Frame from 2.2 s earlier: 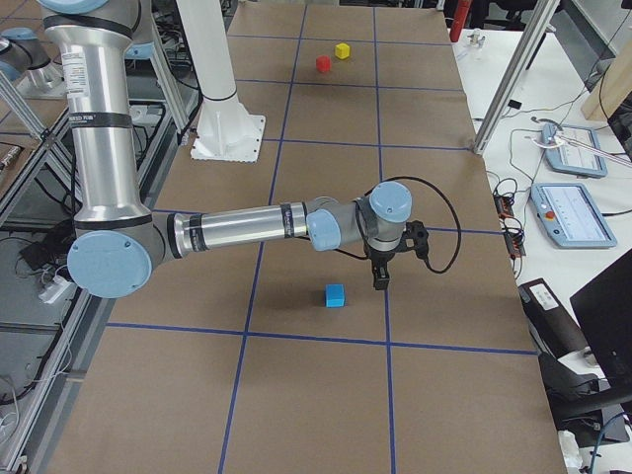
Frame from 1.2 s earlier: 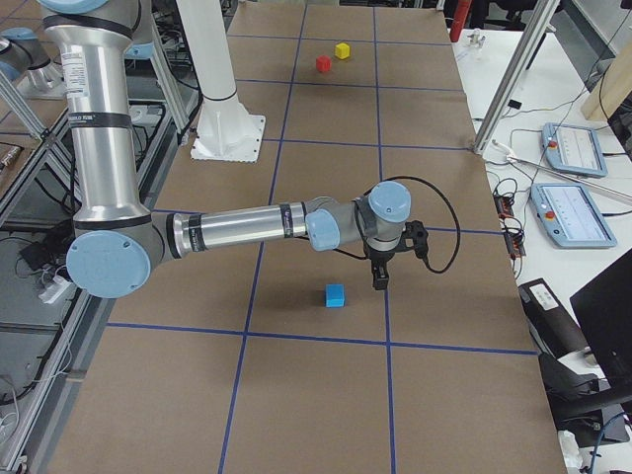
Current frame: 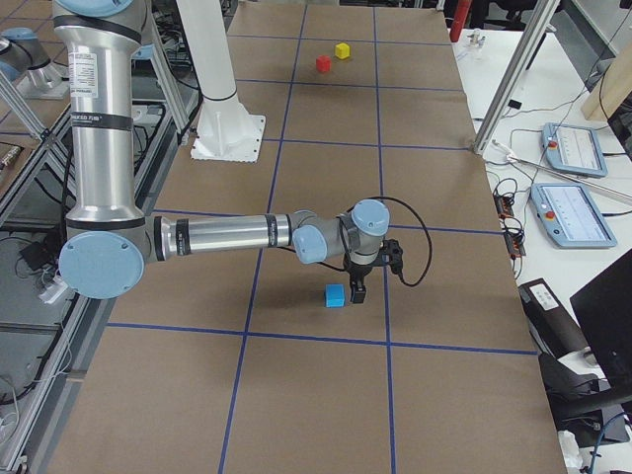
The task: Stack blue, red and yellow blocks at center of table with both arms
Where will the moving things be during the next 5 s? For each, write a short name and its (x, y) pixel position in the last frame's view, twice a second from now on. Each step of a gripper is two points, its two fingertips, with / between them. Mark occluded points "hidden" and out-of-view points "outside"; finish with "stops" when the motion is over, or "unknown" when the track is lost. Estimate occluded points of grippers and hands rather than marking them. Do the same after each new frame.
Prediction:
blue block: (335, 295) (335, 295) (335, 295) (337, 286) (348, 249) (358, 212) (366, 177) (366, 156) (365, 135) (363, 137) (360, 139)
robot's right gripper: (351, 270)/(354, 298) (344, 276)/(347, 303) (338, 276)/(342, 302) (334, 281)/(337, 308) (331, 286)/(334, 308) (345, 253)/(347, 268) (365, 170)/(363, 181) (367, 131)/(365, 140) (366, 131)/(364, 140) (361, 134)/(360, 142) (358, 135)/(357, 143)

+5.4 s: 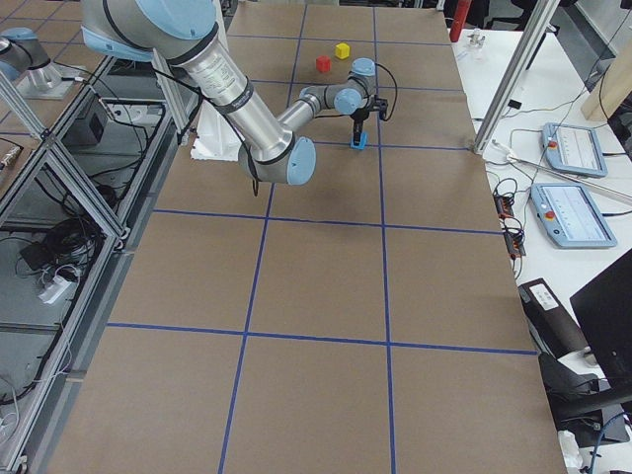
robot's left gripper: outside outside (355, 4)/(355, 12) (340, 34)/(346, 42) (322, 48)/(331, 56) (314, 50)/(323, 59) (314, 52)/(322, 62) (314, 53)/(323, 62) (315, 54)/(320, 61) (320, 60)/(324, 65) (334, 73)/(338, 78)
robot's right gripper: (357, 134)/(356, 144) (357, 129)/(356, 144) (361, 124)/(359, 142) (363, 139)/(360, 159) (363, 147)/(359, 167) (362, 147)/(358, 167) (361, 146)/(357, 166) (360, 147)/(356, 167) (360, 149)/(356, 168) (360, 150)/(355, 170) (362, 158)/(357, 177)

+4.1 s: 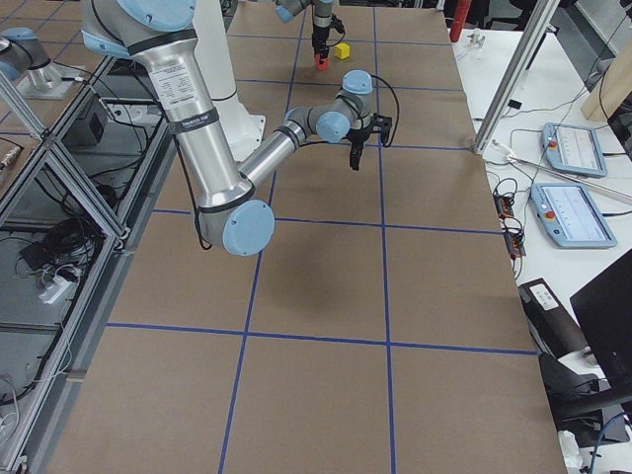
robot's left gripper: (316, 55)/(320, 61) (324, 63)/(327, 68) (336, 78)/(339, 83) (346, 97)/(345, 104) (358, 110)/(356, 118) (362, 115)/(359, 123) (362, 116)/(359, 124) (360, 120)/(357, 129) stops
robot's right gripper: (360, 149)/(356, 169) (359, 151)/(355, 171) (363, 162)/(358, 182) (366, 178)/(363, 198) (363, 190)/(361, 212) (363, 193)/(361, 214) stops

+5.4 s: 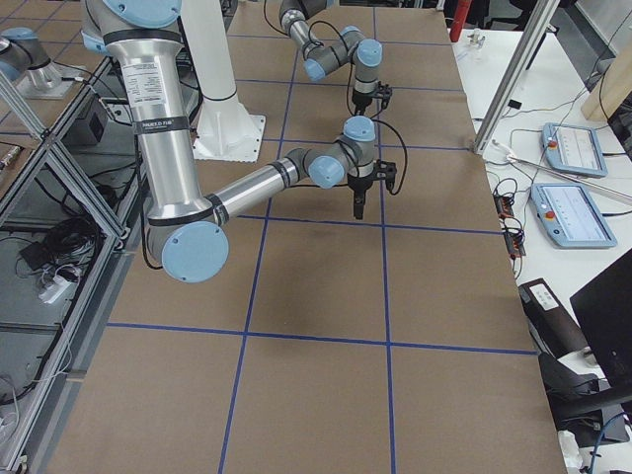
robot's left gripper: (358, 121)/(355, 130) (358, 121)/(355, 130) (358, 121)/(355, 130) (357, 122)/(353, 131) (356, 122)/(353, 132) (358, 117)/(352, 131) (358, 91)/(352, 104) (361, 50)/(352, 61) (352, 34)/(351, 45) (343, 37)/(350, 46) (342, 38)/(352, 46)

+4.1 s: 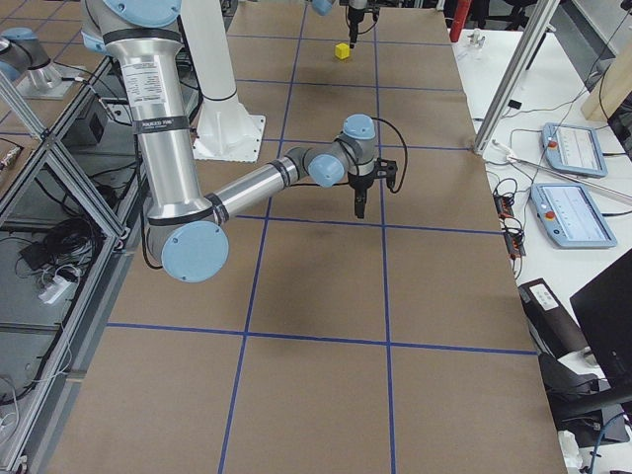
yellow block: (342, 50) (342, 50) (342, 50) (342, 50) (342, 50) (341, 50) (343, 51) (354, 57) (364, 79) (369, 101) (366, 114)
robot's left gripper: (349, 34)/(350, 45) (342, 38)/(350, 46) (342, 38)/(352, 46) (341, 39)/(351, 47) (339, 39)/(348, 47) (336, 41)/(346, 50) (336, 47)/(342, 52) (346, 51)/(352, 56) (357, 79)/(358, 85) (371, 102)/(370, 109) (364, 110)/(362, 119)
robot's right gripper: (363, 195)/(361, 217) (364, 194)/(362, 216) (364, 193)/(362, 215) (364, 193)/(362, 214) (365, 192)/(363, 213) (365, 192)/(363, 213) (365, 190)/(363, 212) (365, 191)/(363, 212) (365, 193)/(363, 215) (365, 205)/(364, 227) (364, 209)/(364, 231)

